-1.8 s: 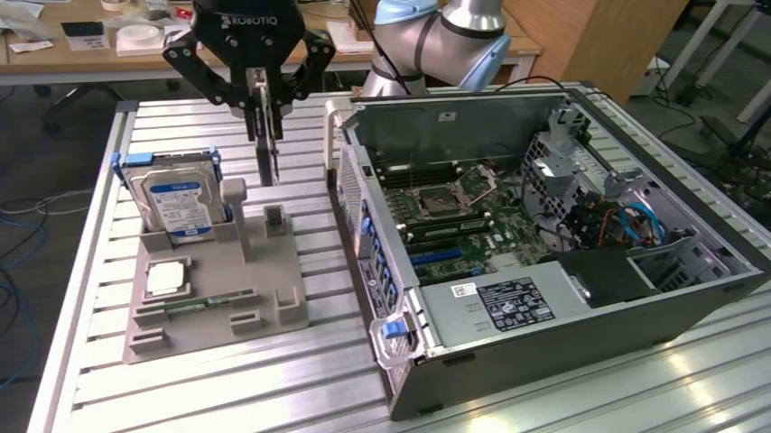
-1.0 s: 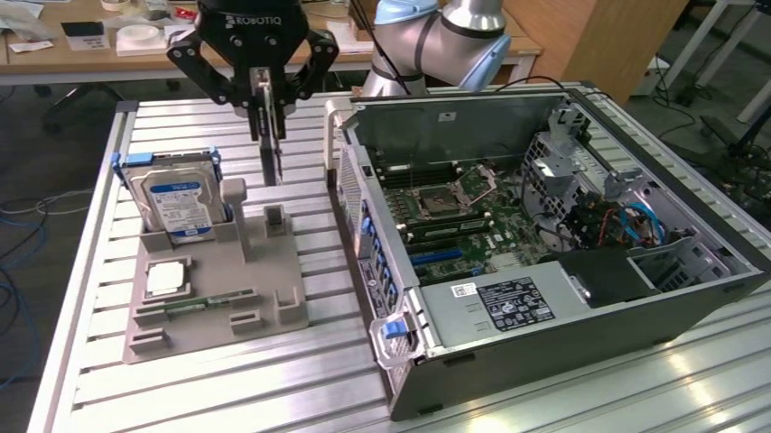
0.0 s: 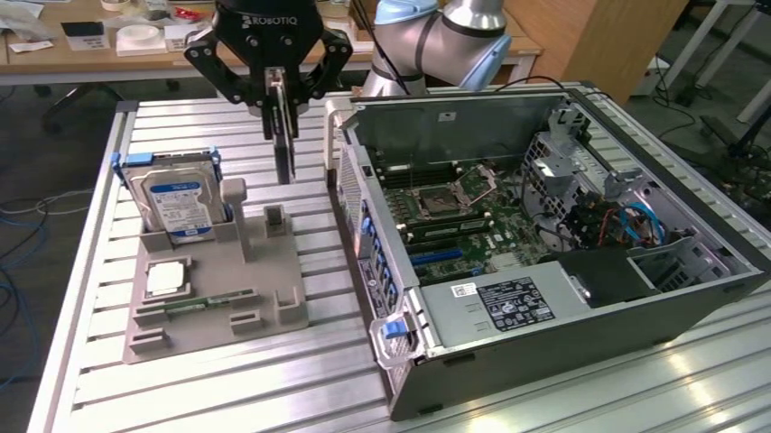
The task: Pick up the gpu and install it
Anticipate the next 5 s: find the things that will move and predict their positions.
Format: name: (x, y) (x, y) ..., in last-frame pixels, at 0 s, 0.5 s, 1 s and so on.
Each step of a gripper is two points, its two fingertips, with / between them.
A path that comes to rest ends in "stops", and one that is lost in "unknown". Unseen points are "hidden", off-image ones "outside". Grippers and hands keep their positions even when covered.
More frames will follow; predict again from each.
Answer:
graphics card: (282, 132) (286, 132) (290, 132) (294, 132) (296, 132) (298, 131) (301, 131) (304, 131) (307, 131) stops
gripper: (291, 135)/(271, 136) (295, 134)/(276, 136) (298, 134)/(279, 135) (301, 134)/(282, 135) (304, 134)/(285, 135) (306, 134)/(287, 135) (308, 133)/(289, 135) (310, 133)/(291, 135) (313, 133)/(295, 134) stops

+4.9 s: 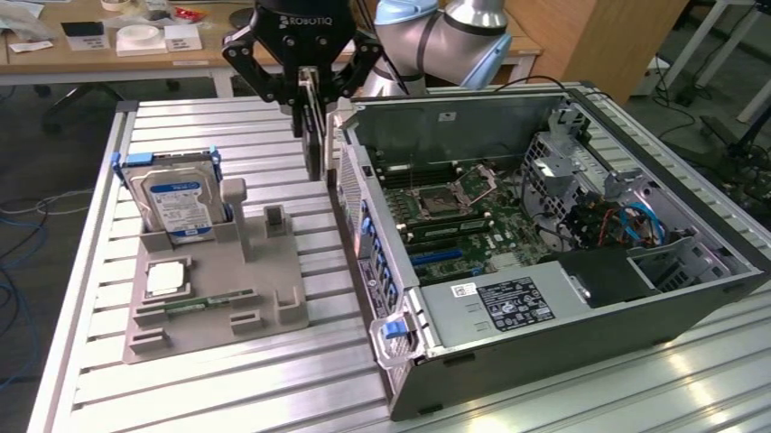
graphics card: (312, 130) (315, 130) (318, 130) (322, 130) (324, 129) (328, 129) (331, 129) (334, 129) stops
gripper: (319, 133)/(300, 134) (321, 132)/(302, 134) (323, 132)/(305, 133) (326, 132)/(308, 133) (330, 132)/(312, 133) (333, 132)/(314, 133) (336, 131)/(317, 132) (337, 131)/(319, 132) stops

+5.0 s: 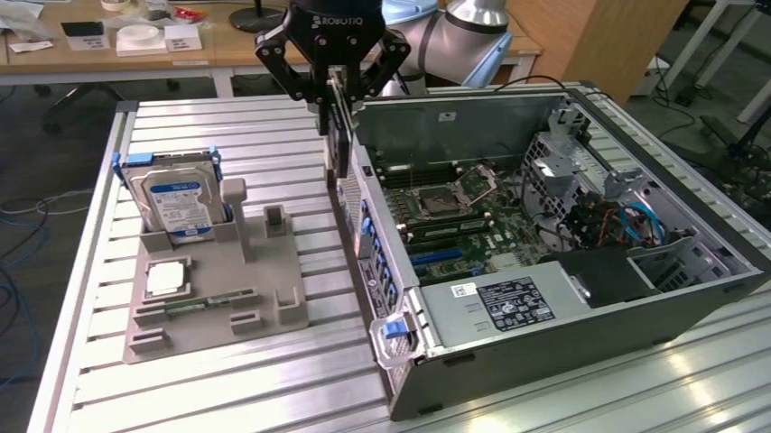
graphics card: (339, 129) (340, 128) (342, 128) (344, 128) (347, 127) (356, 127) (366, 126) (373, 126) (378, 125) (385, 125) (391, 125)
gripper: (342, 131)/(324, 132) (343, 131)/(324, 132) (343, 131)/(324, 132) (348, 130)/(330, 132) (351, 130)/(333, 131) (359, 129)/(342, 131) (368, 129)/(350, 130) (373, 129)/(356, 130) (380, 128)/(363, 129) (386, 127)/(370, 129) (391, 127)/(375, 129)

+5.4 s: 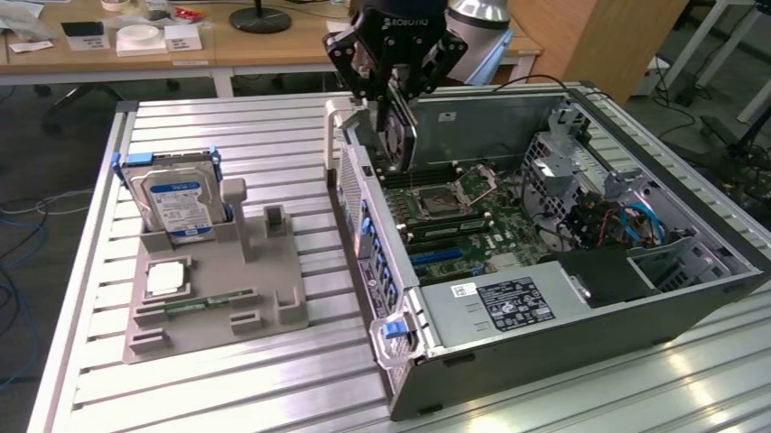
graphics card: (395, 124) (400, 124) (403, 124) (407, 124) (410, 123) (413, 123) (416, 123) (420, 123) (423, 123) (426, 123) (430, 122)
gripper: (394, 127)/(378, 128) (399, 127)/(382, 128) (403, 126)/(386, 128) (405, 126)/(389, 128) (408, 126)/(392, 128) (411, 126)/(395, 127) (414, 126)/(398, 127) (416, 126)/(401, 127) (420, 125)/(405, 127) stops

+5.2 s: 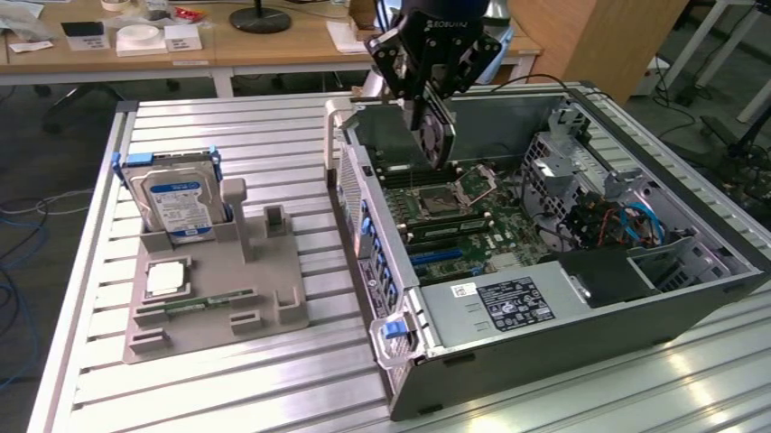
graphics card: (431, 121) (432, 121) (435, 121) (440, 121) (446, 121) (451, 121) (457, 120) (464, 120) (471, 120) (479, 119) (486, 119)
gripper: (426, 125)/(411, 127) (428, 125)/(413, 127) (428, 125)/(413, 127) (431, 125)/(416, 127) (439, 125)/(424, 126) (447, 124)/(432, 126) (452, 124)/(437, 125) (456, 124)/(441, 125) (468, 124)/(453, 125) (478, 123)/(464, 125) (483, 123)/(470, 125)

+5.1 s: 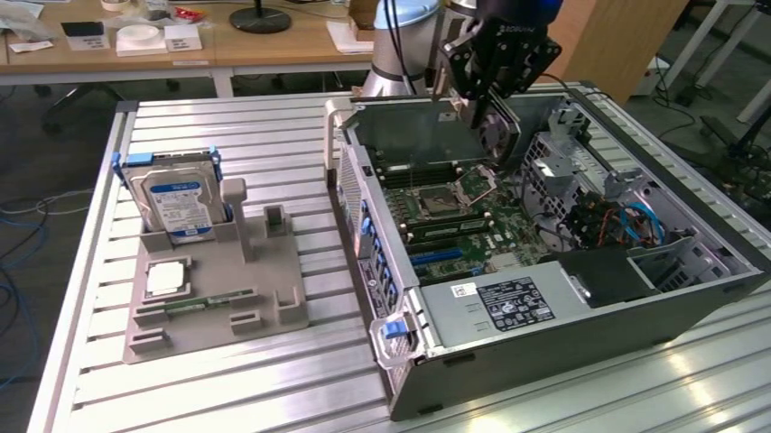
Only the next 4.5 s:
graphics card: (488, 119) (492, 119) (497, 118) (502, 118) (506, 118) (509, 118) (513, 118) (521, 117) stops
gripper: (485, 123)/(471, 125) (492, 123)/(479, 125) (495, 123)/(482, 125) (497, 123)/(484, 124) (502, 122)/(489, 124) (506, 122)/(493, 124) (511, 122)/(498, 124) (520, 121)/(507, 123) stops

